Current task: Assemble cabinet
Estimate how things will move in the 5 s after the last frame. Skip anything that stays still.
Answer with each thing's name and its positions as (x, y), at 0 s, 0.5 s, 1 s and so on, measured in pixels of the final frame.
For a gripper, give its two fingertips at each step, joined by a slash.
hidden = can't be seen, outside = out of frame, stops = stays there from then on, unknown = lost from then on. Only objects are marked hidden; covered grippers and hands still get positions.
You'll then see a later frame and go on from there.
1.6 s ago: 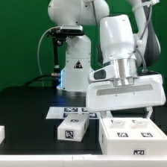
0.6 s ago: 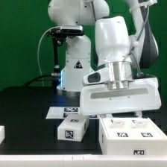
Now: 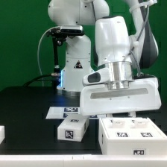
white cabinet body with doors: (133, 138) (133, 132) (134, 127) (134, 123) (135, 119) (136, 117) (136, 118) (133, 116) (134, 117) (135, 122) (136, 125)
gripper: (118, 132)/(127, 131) (121, 115)/(130, 114) (123, 109)/(132, 109) (127, 94)/(137, 94) (127, 93)/(137, 92) (125, 89)/(136, 88) (128, 87)/(139, 87) (124, 91)/(134, 91) (127, 83)/(137, 82) (128, 90)/(139, 90) (129, 91)/(141, 91)

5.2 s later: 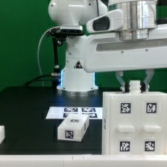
white rectangular cabinet top: (74, 127) (74, 127) (74, 127) (74, 127) (74, 127) (75, 121) (80, 106) (84, 90) (89, 79) (104, 68) (121, 63)
gripper: (129, 91)/(141, 91) (117, 91)/(154, 89) (90, 81)/(127, 79) (81, 91)/(116, 91) (58, 119)/(88, 121) (56, 126)/(85, 129) (61, 127)/(81, 129) (71, 88)/(93, 88) (76, 85)/(99, 85) (101, 61)/(129, 62) (111, 62)/(141, 63)

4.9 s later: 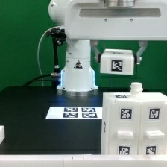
white rectangular cabinet top: (117, 62) (137, 68) (140, 78) (139, 86) (139, 86) (139, 86) (140, 86) (140, 86) (141, 87) (141, 87) (140, 87)
gripper: (105, 62)/(134, 63) (126, 68)/(157, 69) (124, 78)/(154, 79) (123, 87)/(154, 88) (123, 86)/(154, 87) (123, 86)/(153, 88) (127, 85)/(150, 89) (132, 85)/(141, 90) (139, 85)/(135, 90) (141, 85)/(133, 90) (143, 72)/(142, 77)

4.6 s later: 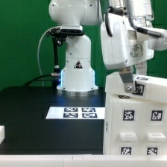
white cabinet body with doors: (138, 128) (138, 128) (137, 128) (137, 128) (137, 128) (137, 128) (137, 128) (137, 128) (134, 127) stops
white rectangular cabinet top: (140, 87) (140, 87) (139, 87) (138, 87) (138, 87) (138, 87) (138, 87) (138, 87) (136, 88) (134, 88) (135, 87)
gripper: (141, 85)/(133, 90) (142, 69)/(147, 73) (132, 68)/(162, 69) (129, 71)/outside (133, 75)/outside (131, 76)/(162, 71) (132, 84)/(150, 78) (129, 86)/(144, 82) (119, 84)/(148, 84) (121, 83)/(150, 85) (129, 82)/(146, 86)

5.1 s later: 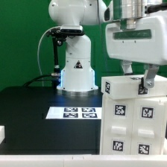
white cabinet body with doors: (133, 126) (135, 126) (137, 127) (137, 127) (136, 128) stops
white rectangular cabinet top: (135, 87) (138, 87) (141, 87) (140, 88) (137, 90) stops
gripper: (132, 82)/(145, 86) (137, 82)/(139, 87) (149, 83)/(142, 87) (149, 84)/(139, 88) (149, 85)/(139, 89) (140, 70)/(154, 72) (127, 68)/(164, 69) (122, 69)/(166, 69) (124, 74)/(165, 71) (122, 83)/(157, 79) (126, 85)/(154, 83)

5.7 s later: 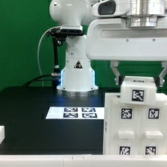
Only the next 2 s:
gripper: (125, 84)/(155, 85) (129, 82)/(153, 85) (133, 83)/(142, 87) (136, 81)/(142, 86) (138, 72)/(148, 75)

